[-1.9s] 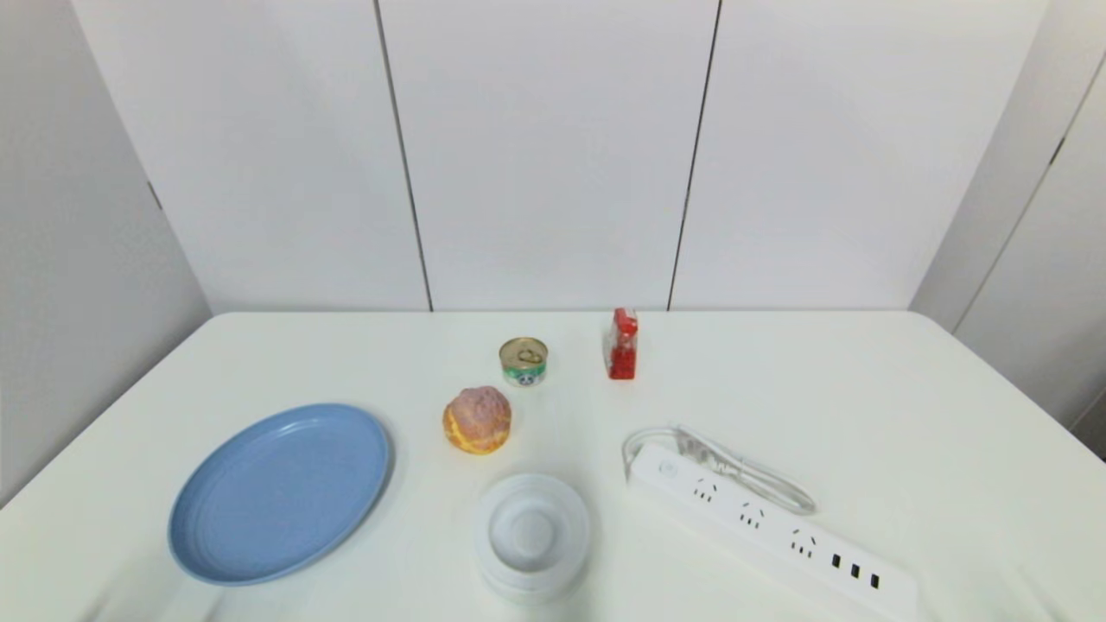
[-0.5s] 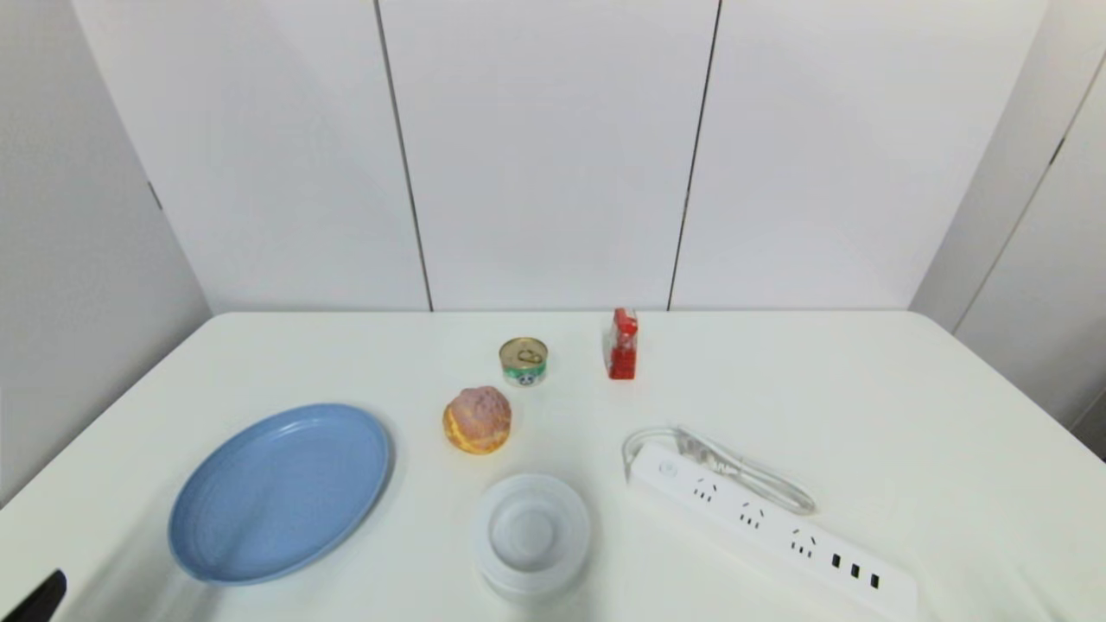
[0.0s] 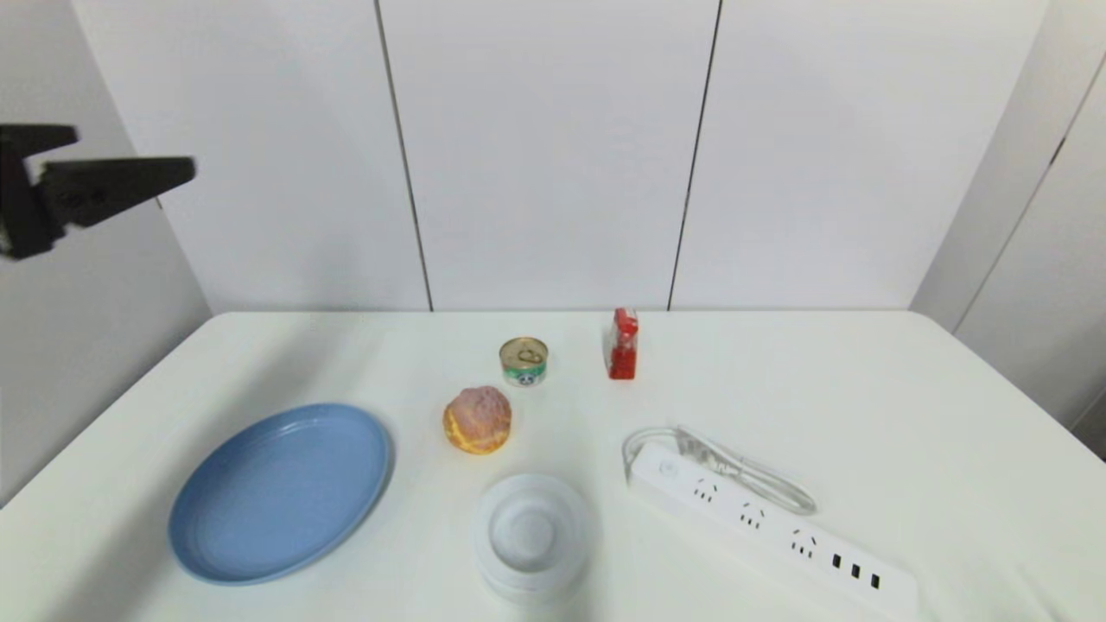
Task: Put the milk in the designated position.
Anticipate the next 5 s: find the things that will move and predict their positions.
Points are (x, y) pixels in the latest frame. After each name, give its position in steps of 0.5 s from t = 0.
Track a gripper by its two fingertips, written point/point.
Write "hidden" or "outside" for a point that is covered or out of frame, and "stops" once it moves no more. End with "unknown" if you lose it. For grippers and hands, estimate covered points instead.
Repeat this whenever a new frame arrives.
red milk carton: (622, 344) (622, 344) (622, 344) (622, 344) (622, 344) (622, 344) (622, 344) (621, 345) (621, 345) (622, 344) (629, 312)
robot's left gripper: (74, 140)/(191, 171) (502, 154)/(573, 194) (611, 235)/(676, 278) (590, 277)/(647, 311) (586, 293)/(643, 323) (609, 311)/(667, 339) (614, 326)/(671, 356) (607, 313)/(665, 342) (619, 319)/(653, 336) (630, 326)/(640, 331) (642, 308)/(653, 314)

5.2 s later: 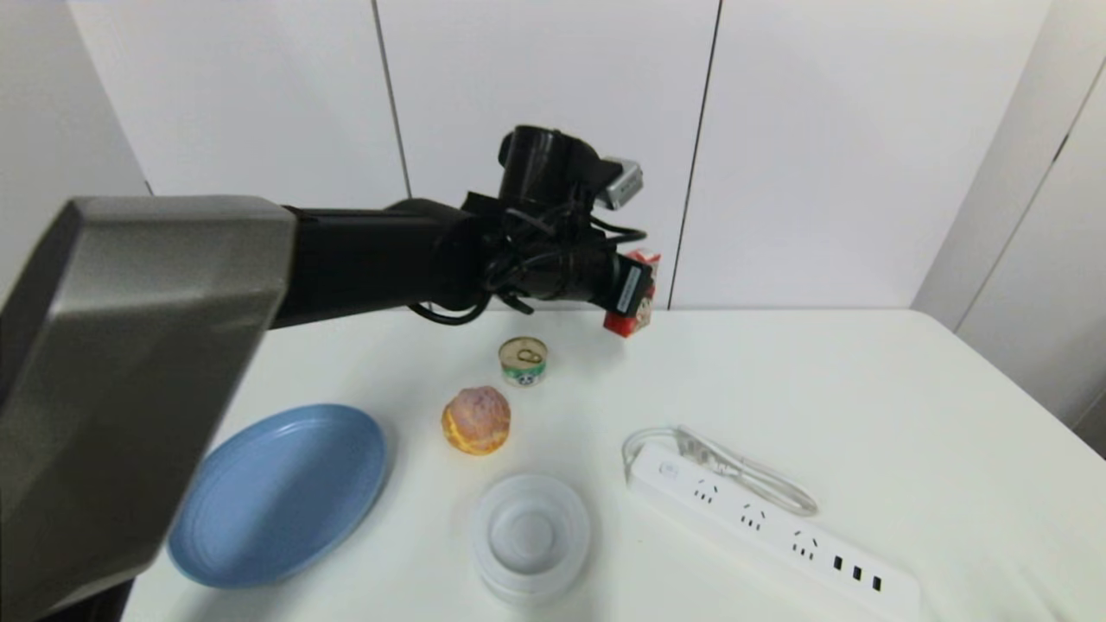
red milk carton: (633, 294) (480, 217) (343, 277) (342, 310) (339, 320) (341, 338) (342, 354) stops
robot's left gripper: (640, 274)/(652, 280) (491, 187)/(504, 193) (336, 242)/(347, 248) (350, 305)/(357, 311) (349, 300)/(355, 306) (346, 320)/(352, 325) (349, 326)/(363, 339) (338, 315)/(366, 338) (299, 272)/(339, 301) (147, 299)/(228, 338) outside/(77, 496)

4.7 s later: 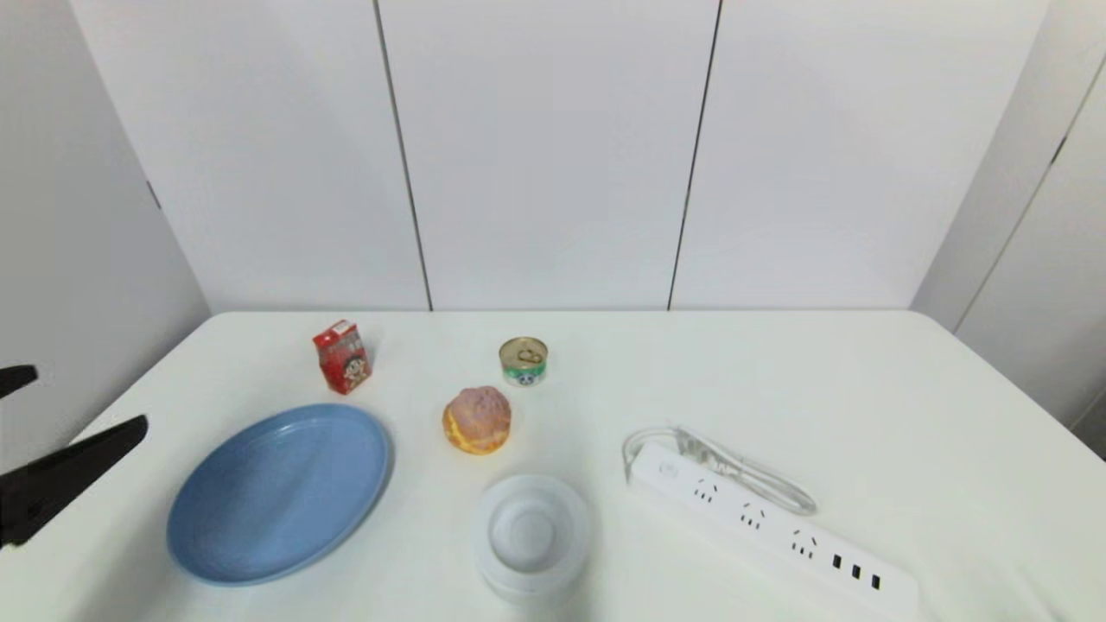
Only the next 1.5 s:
robot's left gripper: (50, 359)/(156, 404) outside/(33, 572) outside outside

